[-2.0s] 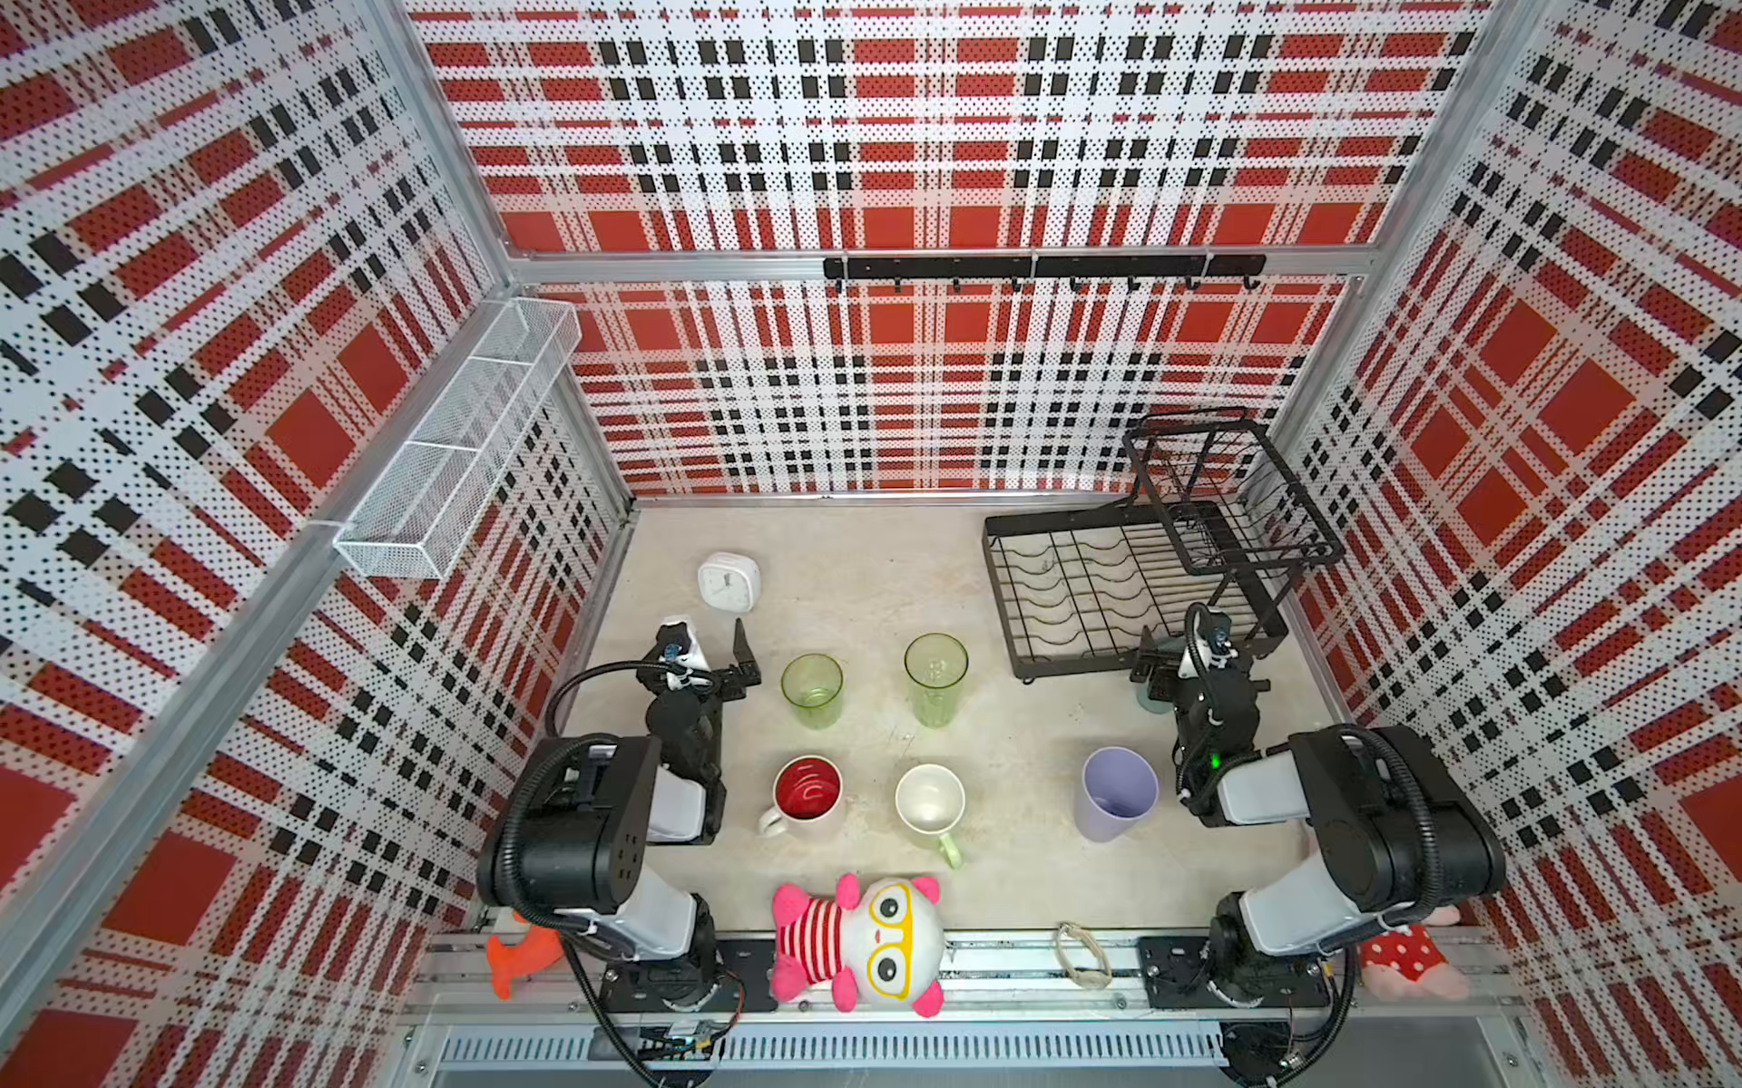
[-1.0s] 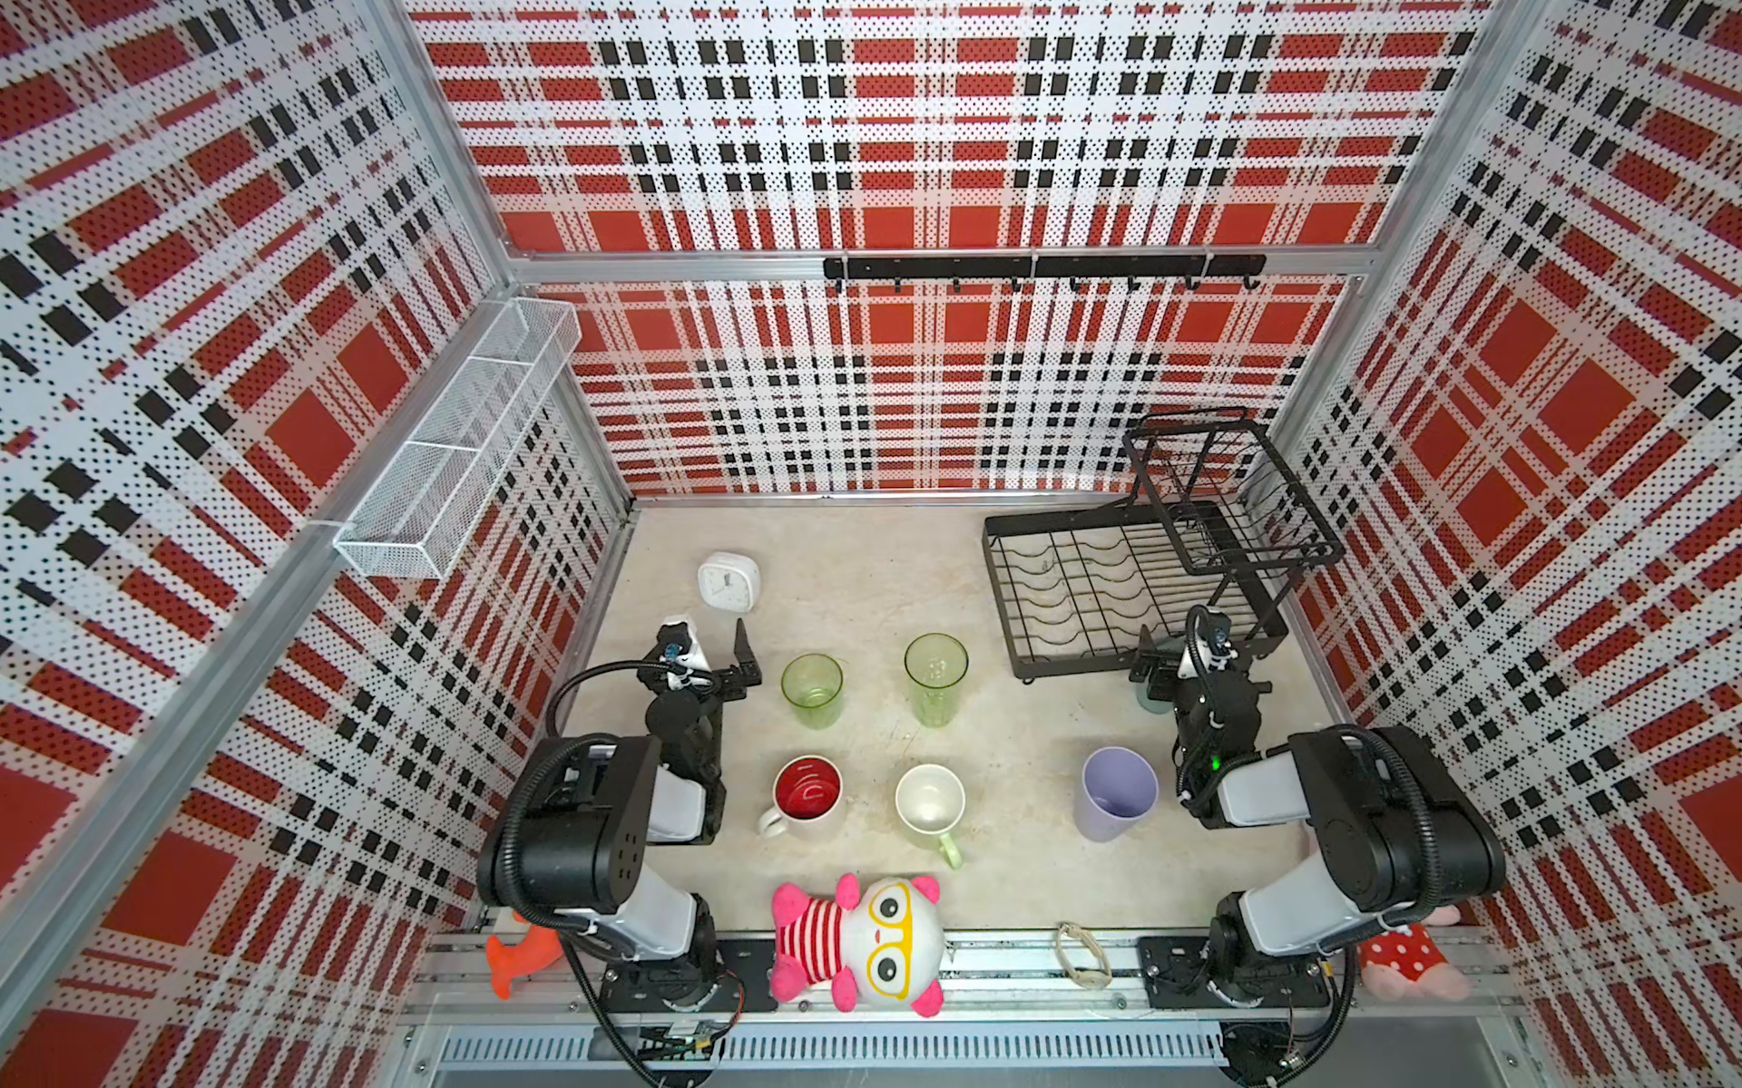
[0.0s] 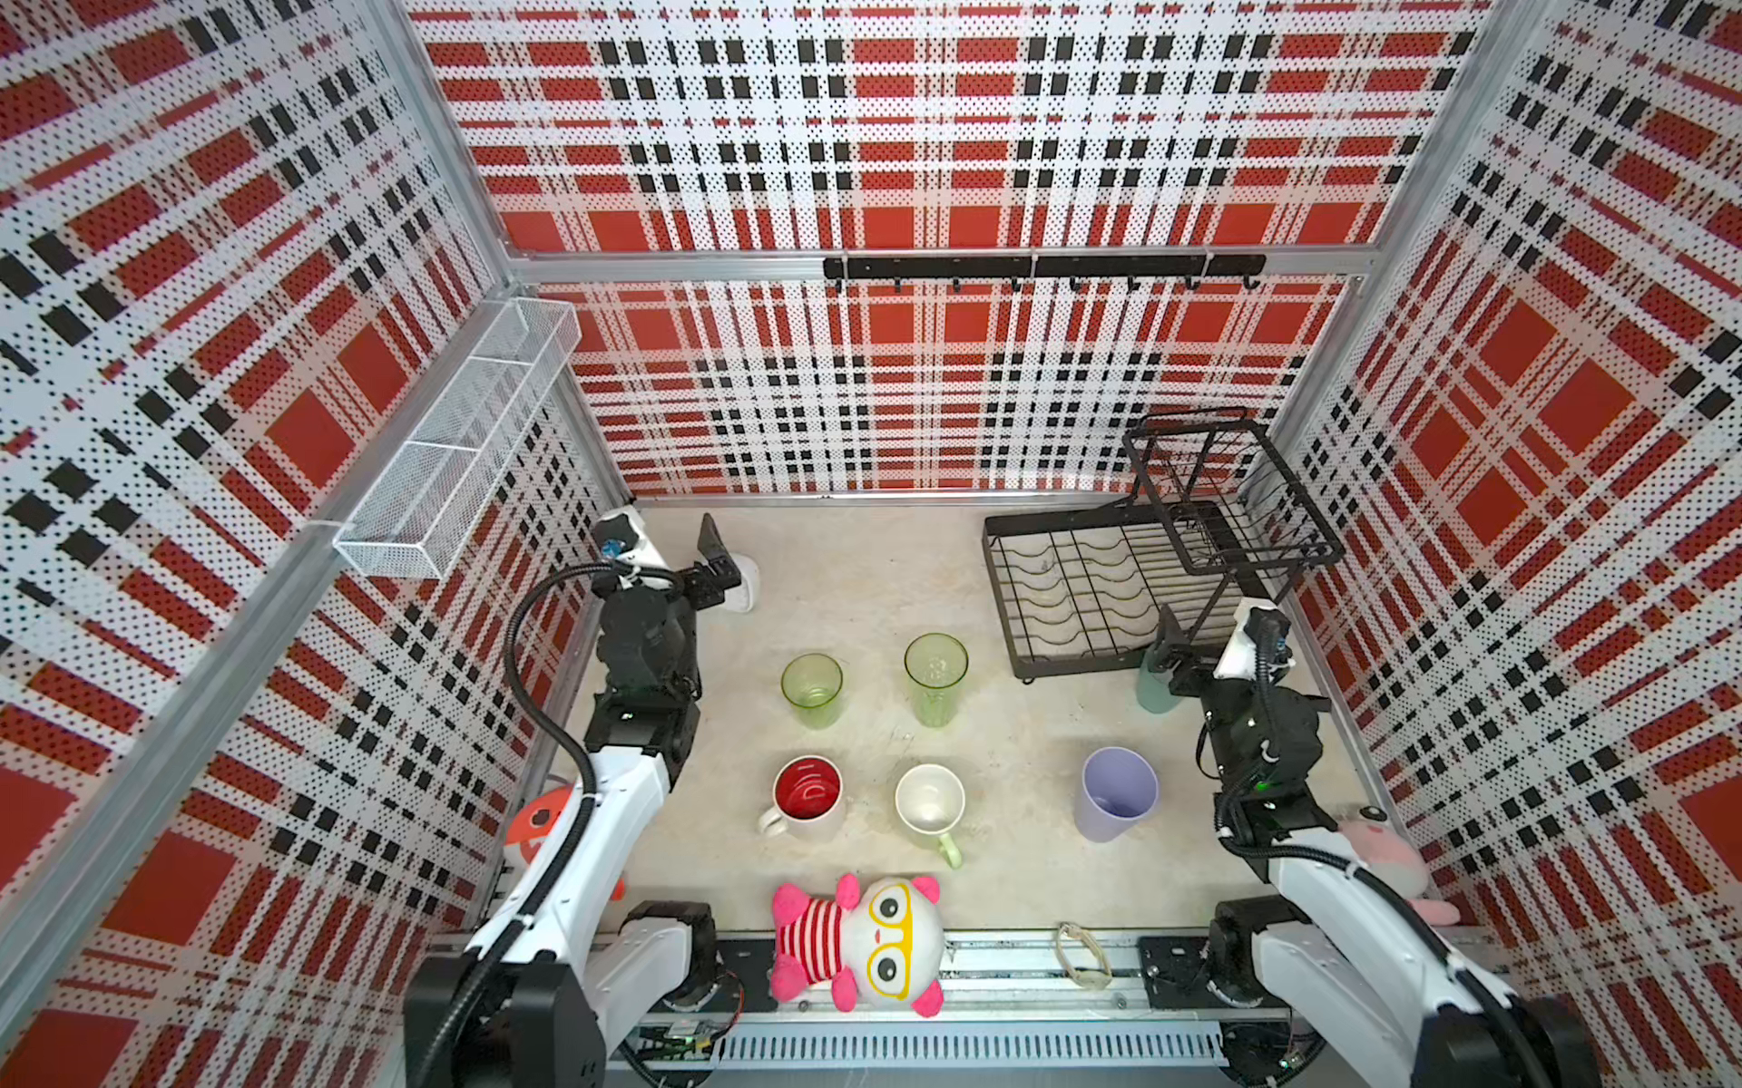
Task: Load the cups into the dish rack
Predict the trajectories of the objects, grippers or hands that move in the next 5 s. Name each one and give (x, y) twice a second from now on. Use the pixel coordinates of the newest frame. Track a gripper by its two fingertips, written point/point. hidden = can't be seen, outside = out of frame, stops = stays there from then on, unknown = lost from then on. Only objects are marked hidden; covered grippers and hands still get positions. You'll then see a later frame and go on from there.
black wire dish rack: (1154, 558) (1154, 558) (1154, 558) (1154, 558) (1154, 558) (1152, 558) (1112, 555) (1076, 556) (1042, 557) (1027, 559) (1027, 561)
robot's left gripper: (631, 545)/(707, 521) (640, 595)/(685, 559) (763, 580)/(828, 573) (770, 590)/(837, 588) (765, 591)/(833, 589) (763, 592)/(831, 590) stops
robot's right gripper: (1163, 609)/(1238, 616) (1137, 559)/(1195, 560) (1141, 460)/(1196, 462) (1136, 480)/(1200, 480) (1145, 500)/(1199, 494) (1145, 507)/(1184, 500) (1103, 509)/(1134, 492) (1051, 507)/(1074, 484) (1023, 505)/(1042, 480) stops

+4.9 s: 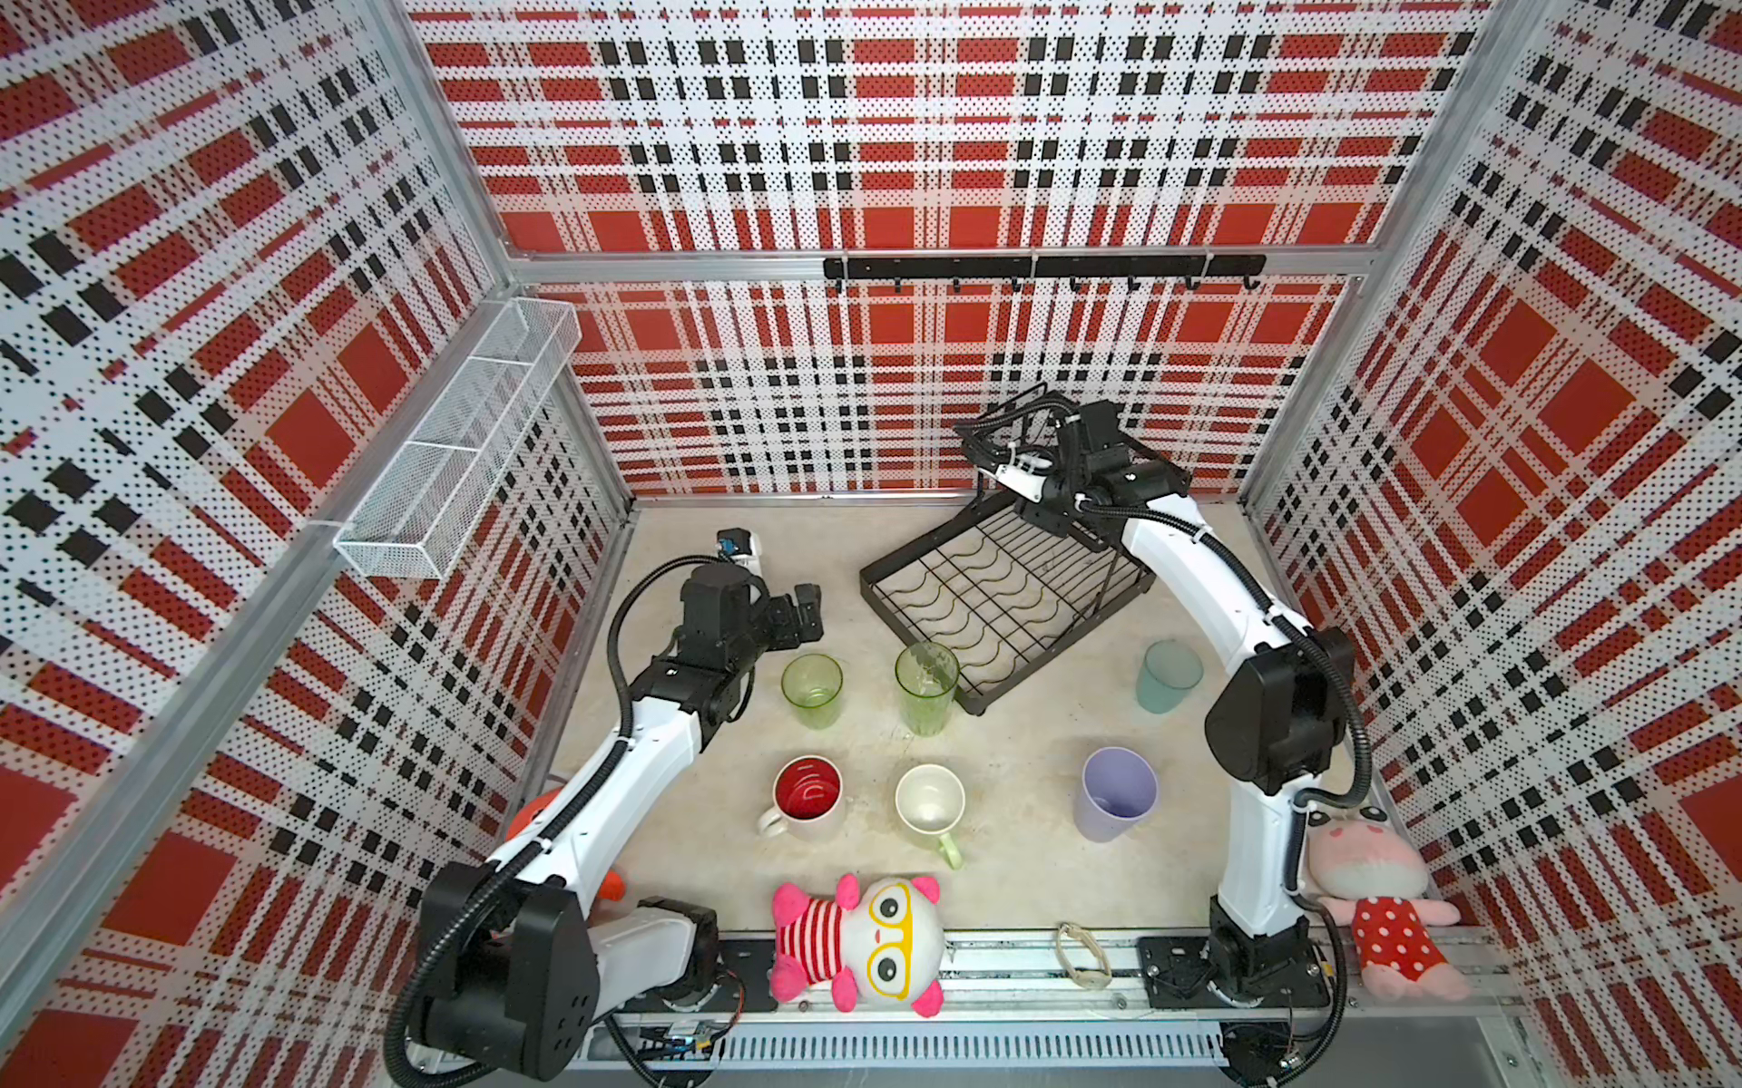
robot's left gripper: (751, 600)/(817, 592) (753, 600)/(819, 592) (754, 600)/(820, 593) (754, 601)/(821, 593) (776, 577)/(841, 571) (840, 532)/(897, 529) (837, 537)/(887, 532) (867, 573)/(911, 569) (884, 603)/(926, 600) (897, 618)/(940, 617) (898, 604)/(943, 604)
robot's right gripper: (1017, 505)/(1031, 475) (1020, 514)/(1031, 485) (1020, 519)/(1031, 488) (1015, 522)/(1042, 472) (1146, 475)/(1208, 492) (1123, 548)/(1169, 574) (1127, 575)/(1174, 593) (1141, 566)/(1194, 582) (1122, 559)/(1170, 582) (1135, 559)/(1189, 584) (1139, 609)/(1194, 627)

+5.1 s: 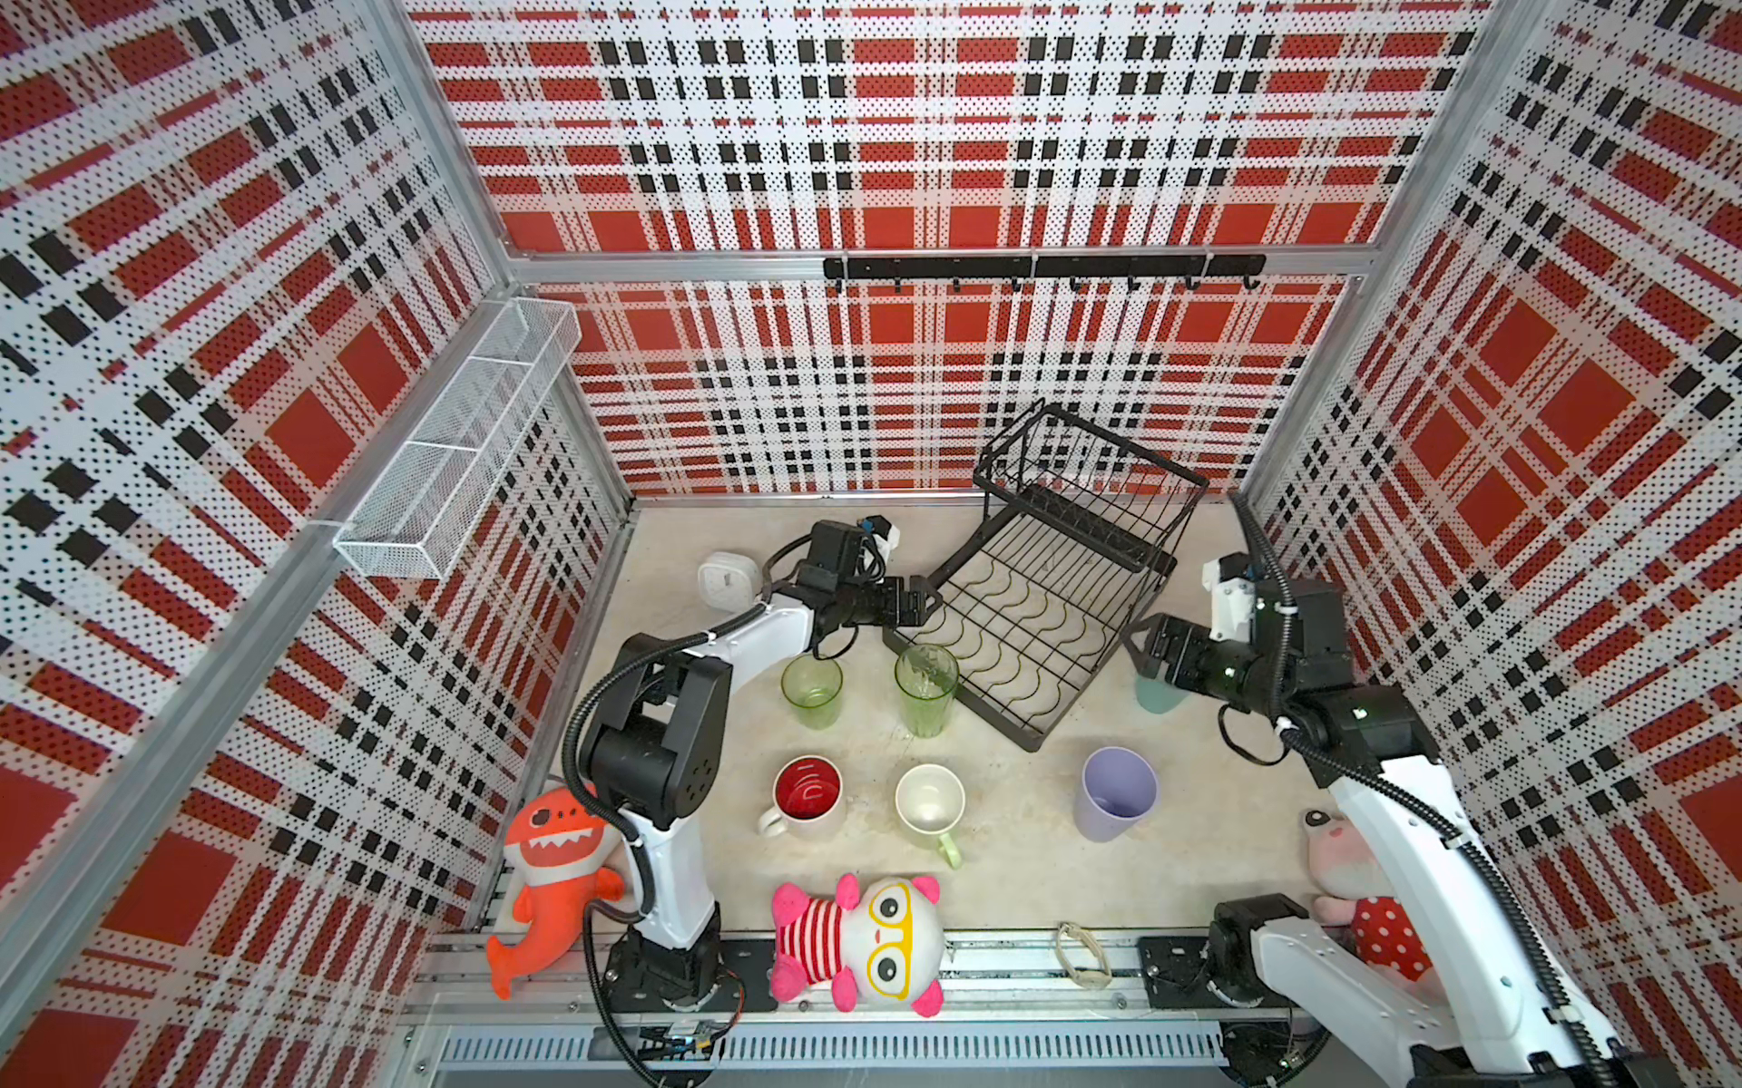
purple plastic cup: (1113, 794) (1113, 794) (1113, 794) (1090, 745) (1067, 696) (1054, 657) (1051, 650) (1038, 664) (1026, 670) stops
robot's left gripper: (897, 602)/(943, 601) (870, 544)/(922, 544) (849, 564)/(906, 567) (856, 558)/(910, 559) (880, 547)/(921, 540) (923, 541)/(951, 527) (972, 548)/(994, 546) (1009, 601)/(1025, 613) (1007, 637)/(1021, 656) (1005, 647)/(1018, 666) (999, 654)/(1011, 671)
robot's right gripper: (1124, 632)/(1179, 649) (1108, 727)/(1158, 746) (1108, 773)/(1145, 787) (1107, 778)/(1117, 781) (1096, 725)/(1100, 726) (1073, 657)/(1076, 655) (1090, 627)/(1093, 623) (1065, 645)/(1066, 640) (1052, 642)/(1054, 637) stops

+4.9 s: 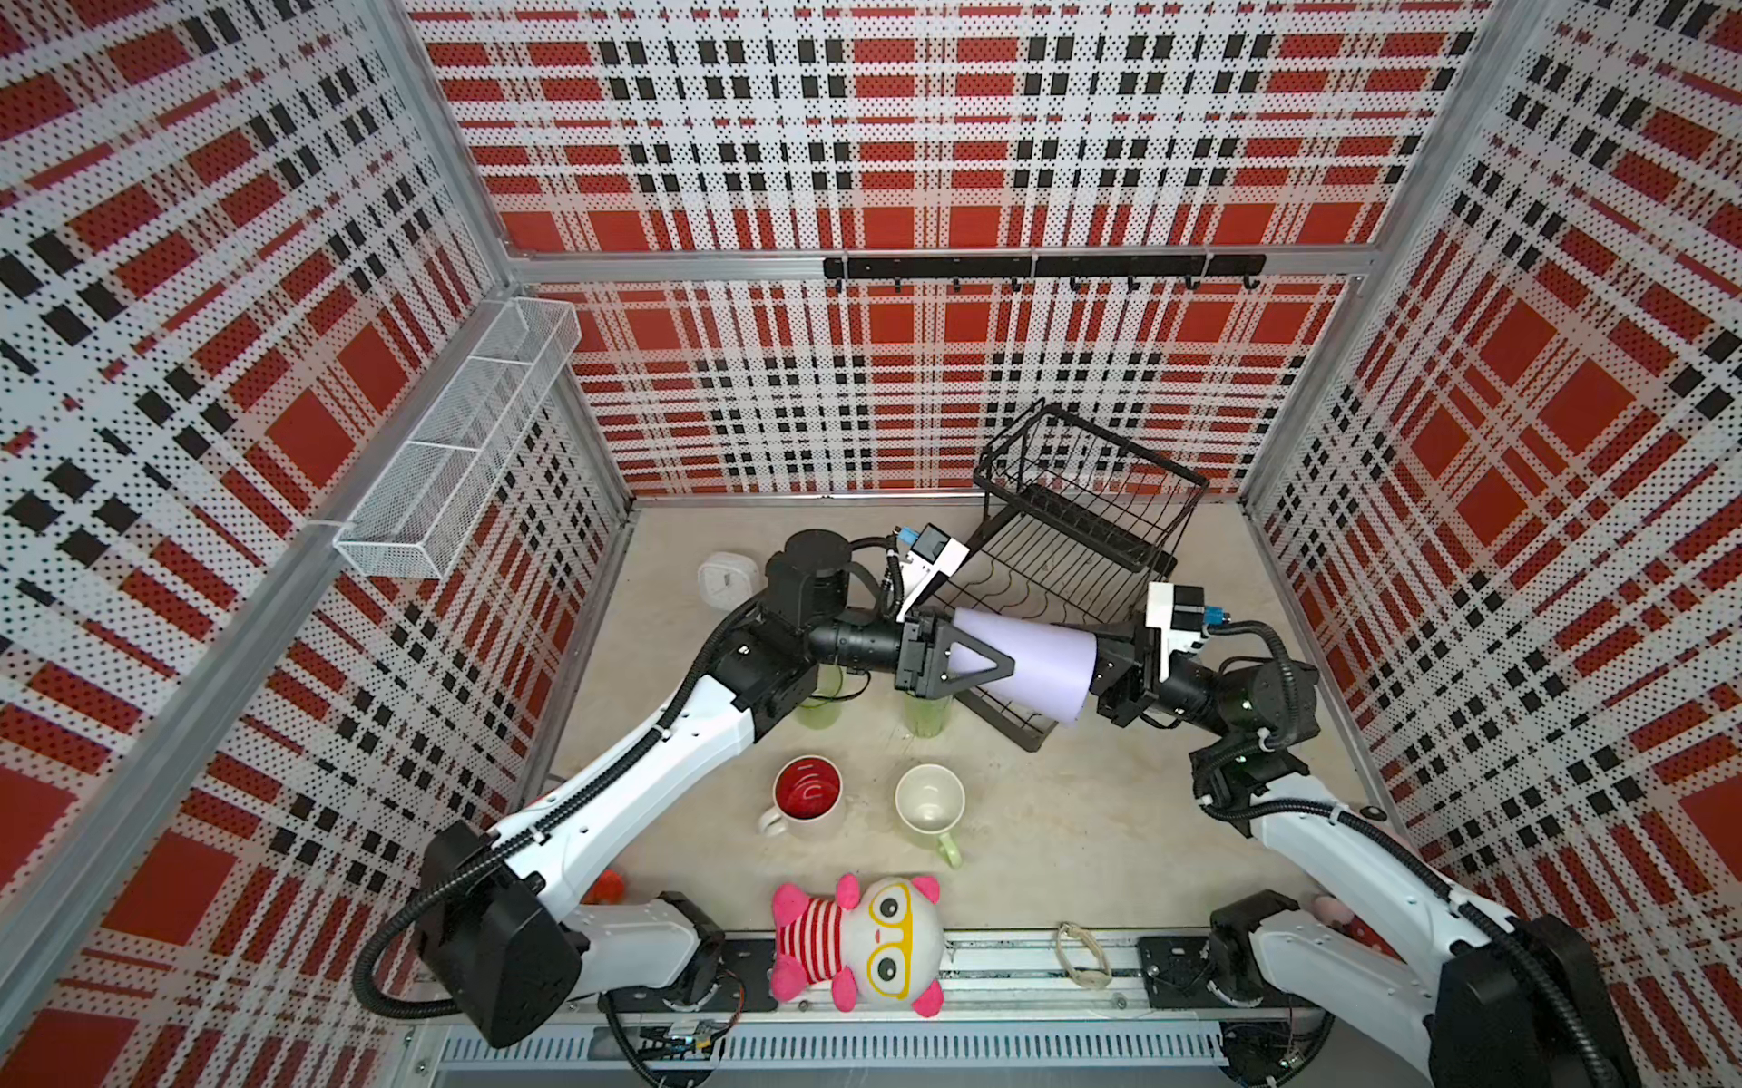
purple plastic cup: (1023, 664) (1018, 666) (1013, 664) (979, 632) (946, 599) (935, 595) (930, 599) stops
robot's left gripper: (1000, 654)/(1012, 670) (999, 655)/(1010, 671) (1001, 654)/(1013, 670) (1003, 652)/(1013, 666) (956, 616)/(968, 621) (903, 557)/(939, 557) (895, 563)/(941, 569) (894, 584)/(940, 598) (903, 604)/(946, 625) (899, 598)/(948, 624) (904, 571)/(961, 600)
robot's right gripper: (1046, 637)/(1047, 633) (1037, 637)/(1038, 633) (1038, 632)/(1038, 627) (1038, 632)/(1040, 621) (1051, 635)/(1070, 601) (1076, 693)/(1120, 644) (1071, 735)/(1118, 701) (1070, 746)/(1118, 717) (1071, 744)/(1120, 716) (1070, 744)/(1119, 716) (1092, 719)/(1148, 713)

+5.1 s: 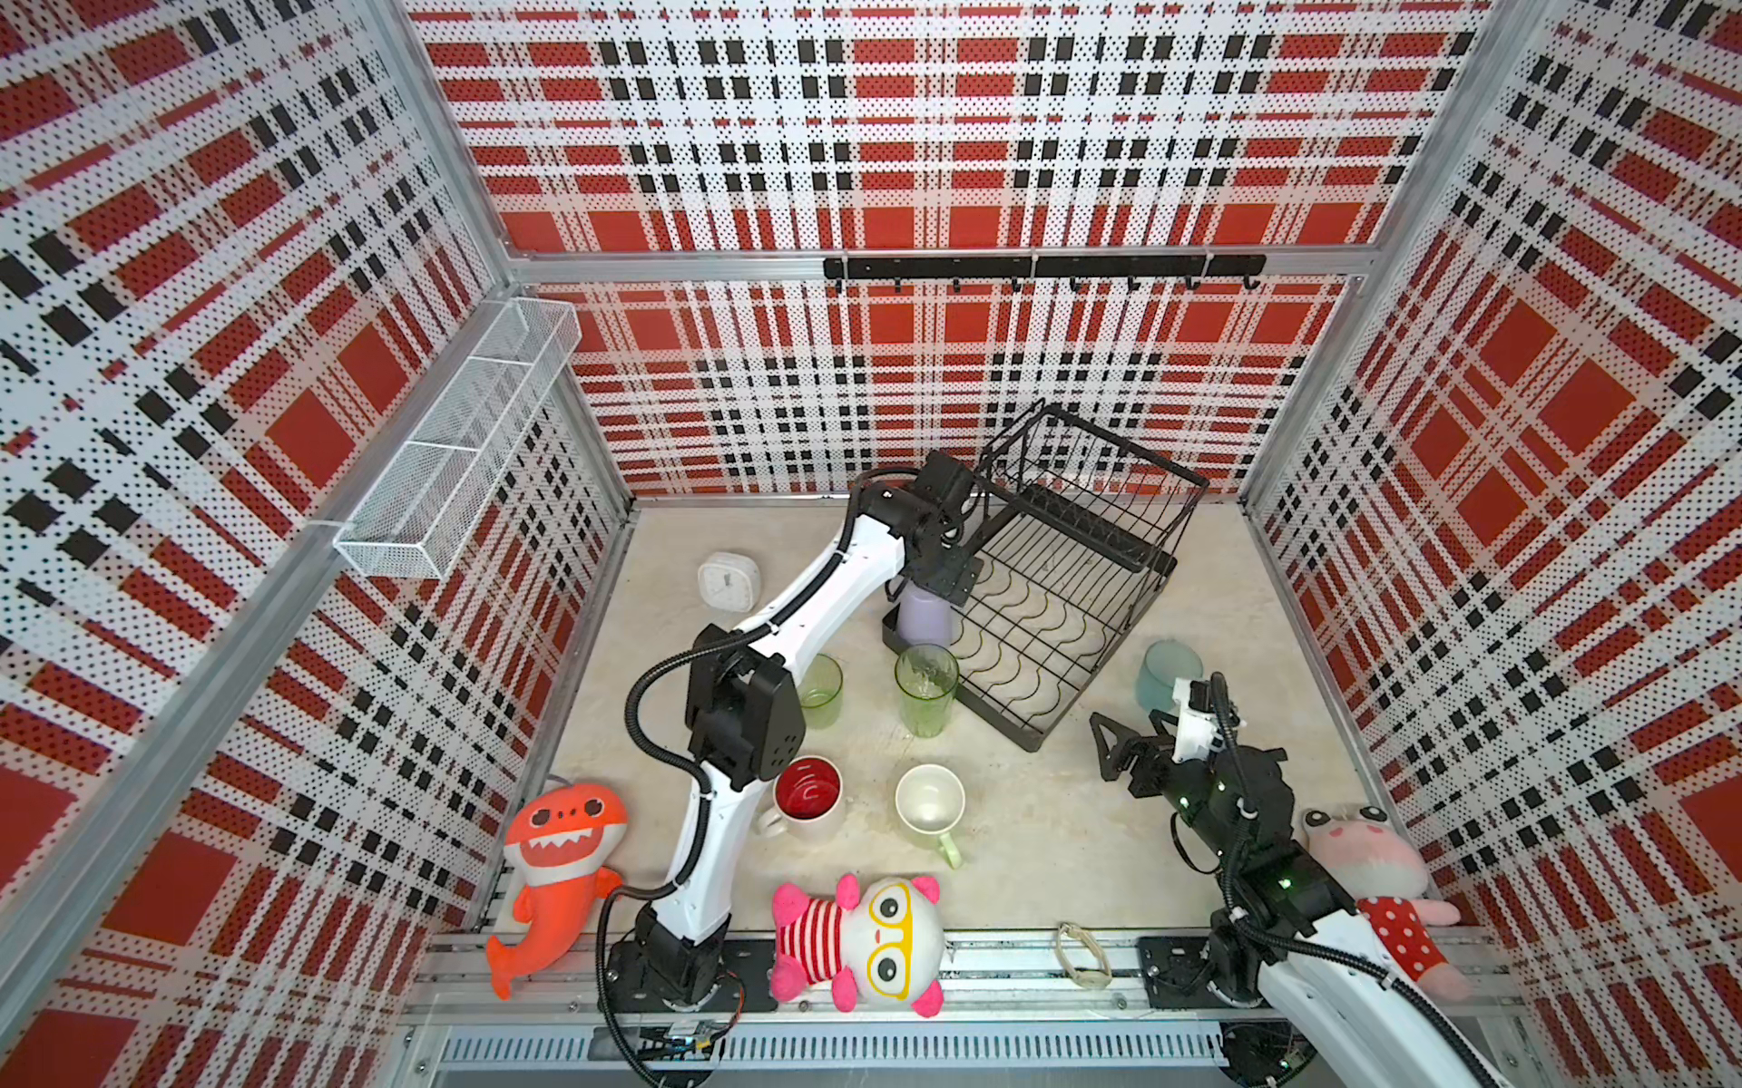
robot's left gripper: (904, 561)/(963, 588) (844, 542)/(915, 561) (728, 596)/(798, 588) (710, 622)/(776, 604) (697, 626)/(764, 606) (699, 627)/(766, 607) (705, 627)/(770, 607) (708, 627)/(772, 607) (709, 627)/(773, 607) (711, 628)/(773, 607) (731, 608)/(787, 587)
robot's right gripper: (1093, 718)/(1149, 716) (1040, 721)/(1098, 711) (952, 680)/(1015, 660) (900, 671)/(967, 653) (876, 678)/(941, 659) (886, 694)/(949, 671) (891, 702)/(952, 678) (888, 693)/(948, 669) (891, 697)/(945, 672) (895, 696)/(944, 673) (899, 670)/(952, 652)

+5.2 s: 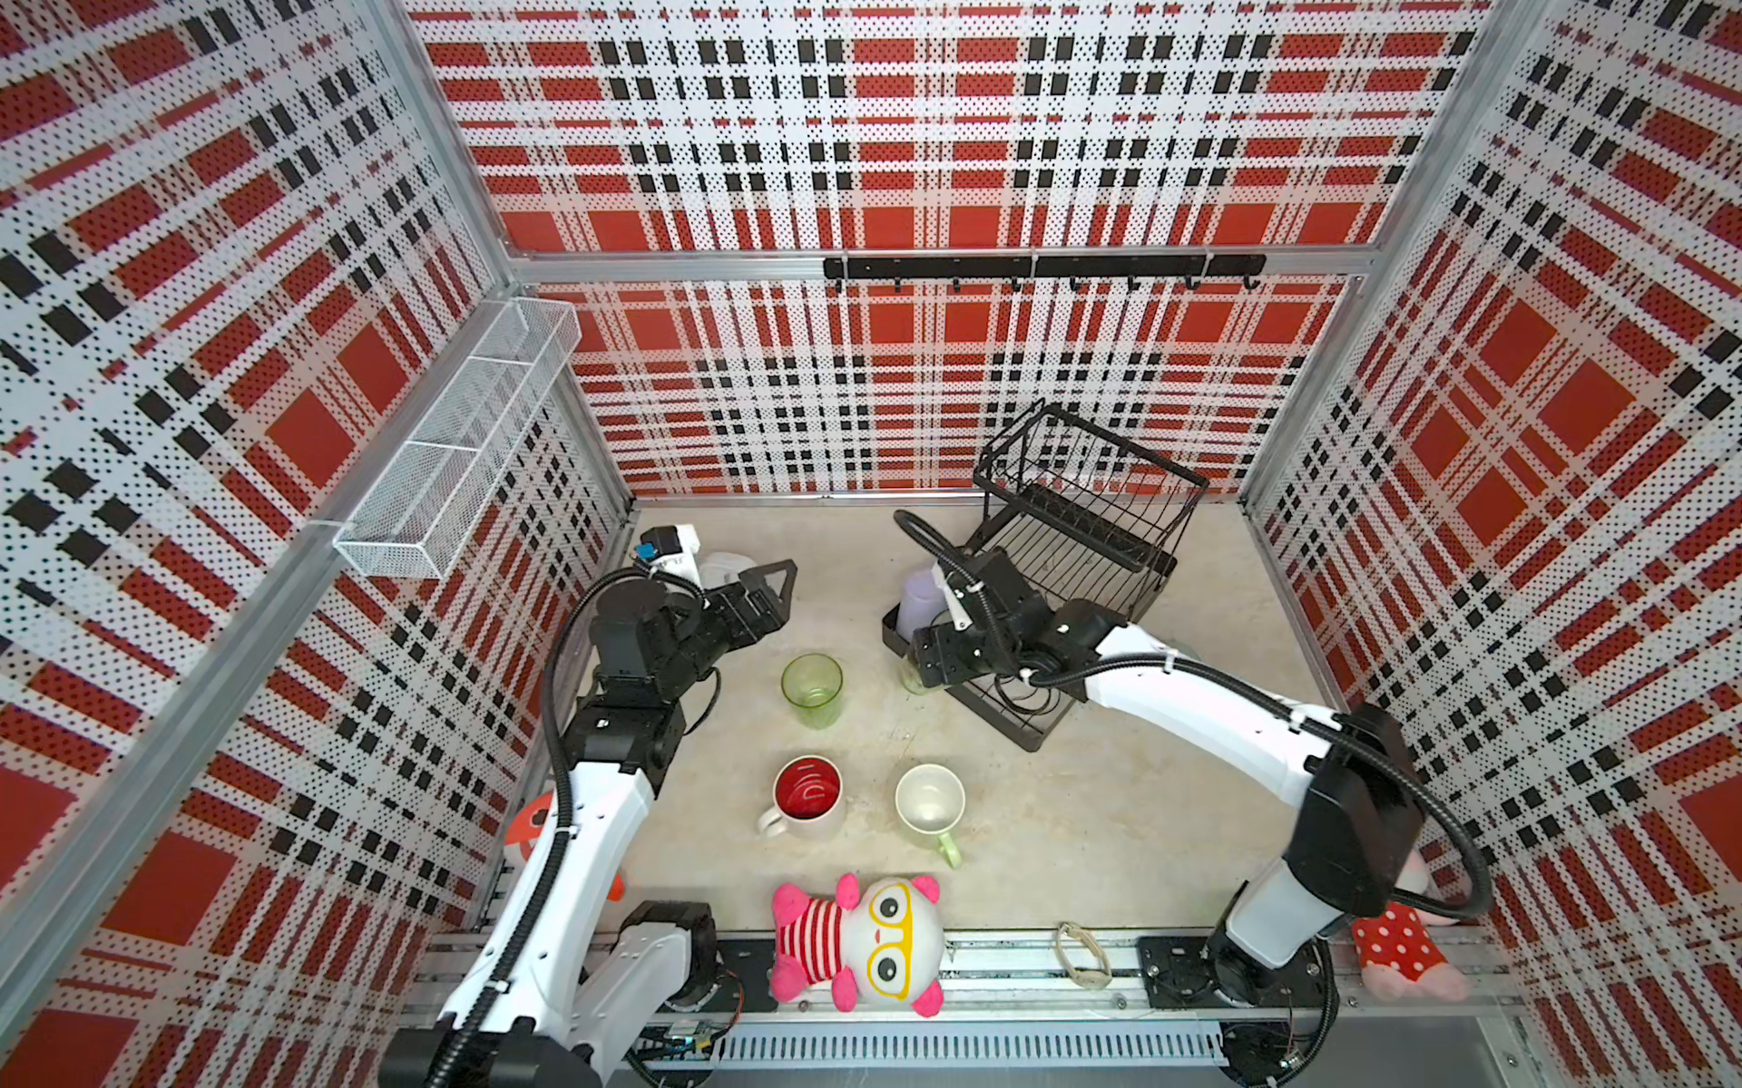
tall green translucent cup: (928, 658) (951, 603) (955, 581) (939, 591) (929, 601) (920, 609) (919, 609) (917, 606) (930, 595) (968, 579) (999, 566)
robot's left gripper: (741, 587)/(791, 567) (796, 557)/(825, 547) (839, 570)/(863, 574) (873, 578)/(888, 598) (910, 594)/(917, 624) (922, 603)/(926, 635) (918, 602)/(921, 627) (915, 601)/(918, 627) (903, 594)/(909, 618) (917, 554)/(948, 576) (954, 552)/(998, 579)
robot's right gripper: (912, 653)/(965, 640) (950, 587)/(994, 589) (955, 564)/(977, 571) (950, 574)/(955, 577) (946, 586)/(947, 586) (929, 599)/(931, 594) (929, 602)/(930, 595) (930, 602)/(929, 593) (955, 589)/(972, 580) (1064, 569)/(1120, 567) (1150, 639)/(1225, 654)

